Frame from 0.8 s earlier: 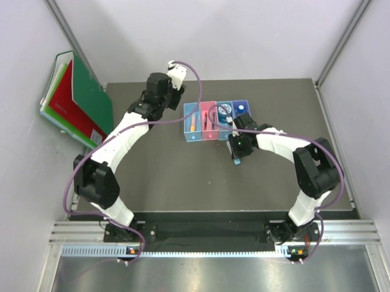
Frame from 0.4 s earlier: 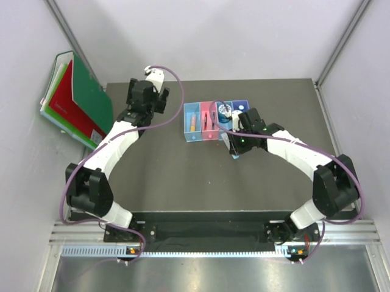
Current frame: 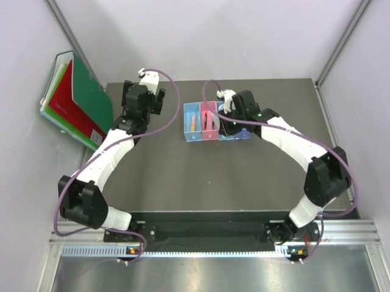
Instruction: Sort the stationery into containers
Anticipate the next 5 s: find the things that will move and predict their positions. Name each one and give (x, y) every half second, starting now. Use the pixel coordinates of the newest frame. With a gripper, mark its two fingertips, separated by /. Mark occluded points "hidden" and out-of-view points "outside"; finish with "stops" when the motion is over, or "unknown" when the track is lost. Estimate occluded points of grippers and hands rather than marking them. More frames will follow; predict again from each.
blue-capped highlighter: (218, 125) (201, 117) (192, 115) (190, 117) (190, 122) (189, 124) (189, 124) (189, 124) (189, 124) (188, 126) (189, 130)
robot's left gripper: (132, 95)/(154, 100) (123, 93)/(146, 96) (122, 94)/(146, 97) (122, 92)/(146, 96) (122, 90)/(146, 94) (123, 90)/(147, 94) (127, 90)/(150, 95) (128, 87)/(151, 91) (131, 87)/(154, 92) (136, 83)/(158, 90) (141, 81)/(162, 89)
robot's right gripper: (221, 132)/(224, 130) (202, 119)/(206, 117) (191, 121)/(194, 120) (191, 124)/(194, 123) (189, 124)/(196, 122) (197, 114)/(205, 111) (219, 115)/(222, 114) (218, 124)/(221, 123) (216, 128)/(219, 127) (216, 130)/(218, 130) (218, 134)/(219, 134)

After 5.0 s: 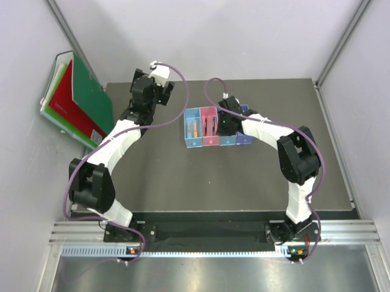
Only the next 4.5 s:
robot's left gripper: (142, 81)/(163, 89) (144, 81)/(164, 89) (145, 85)/(166, 92) (145, 88)/(166, 95) (145, 87)/(166, 93) (146, 87)/(166, 93) (146, 87)/(166, 93) (143, 84)/(165, 90) (148, 80)/(168, 90) (142, 98)/(161, 108)
robot's right gripper: (218, 134)/(219, 134) (217, 135)/(218, 135) (213, 138)/(217, 139) (214, 137)/(220, 137) (213, 138)/(218, 137) (212, 140)/(218, 138) (214, 140)/(220, 138) (208, 116)/(228, 106) (236, 104)/(259, 94) (257, 109)/(281, 99)

